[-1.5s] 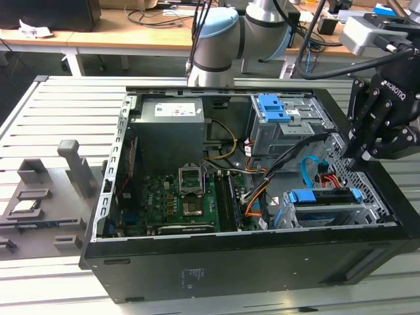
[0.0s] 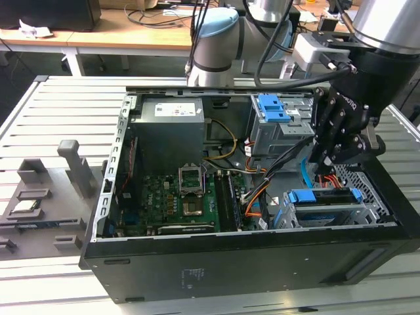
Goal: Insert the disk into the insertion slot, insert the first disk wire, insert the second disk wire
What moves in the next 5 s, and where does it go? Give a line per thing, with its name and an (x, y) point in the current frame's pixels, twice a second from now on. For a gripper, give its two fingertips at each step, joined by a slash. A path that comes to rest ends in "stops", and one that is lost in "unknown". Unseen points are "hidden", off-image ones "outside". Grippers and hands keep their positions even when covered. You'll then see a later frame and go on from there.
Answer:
black Robotiq gripper: (312, 161)/(320, 174) (313, 167)/(320, 177) (315, 173)/(321, 181) (317, 178)/(322, 185) (321, 183)/(326, 189) (321, 186)/(326, 192) (320, 188)/(325, 194) (320, 189)/(325, 195) (323, 181)/(329, 187) (328, 169)/(334, 175) (333, 158)/(339, 164)

